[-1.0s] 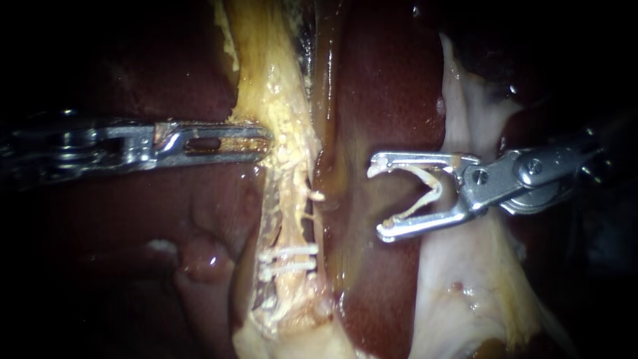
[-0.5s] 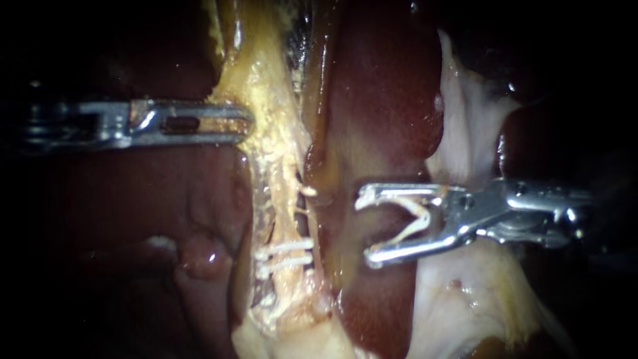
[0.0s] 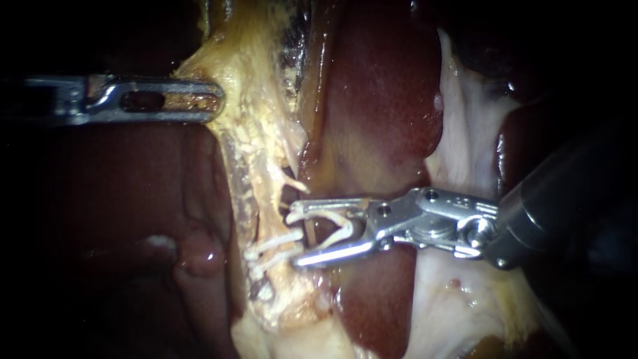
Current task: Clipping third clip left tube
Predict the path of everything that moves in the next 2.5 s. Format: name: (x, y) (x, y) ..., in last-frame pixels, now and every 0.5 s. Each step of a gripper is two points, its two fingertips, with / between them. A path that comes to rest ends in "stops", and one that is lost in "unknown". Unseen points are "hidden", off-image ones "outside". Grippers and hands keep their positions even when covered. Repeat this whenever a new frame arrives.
white surgical clip: (324, 229) (308, 218) (289, 235) (268, 240) (249, 214) (243, 196)
right gripper: (290, 208)/(295, 262) (278, 197)/(278, 249) (263, 214)/(259, 266) (243, 224)/(237, 272) (216, 201)/(221, 238) (207, 187)/(214, 212)

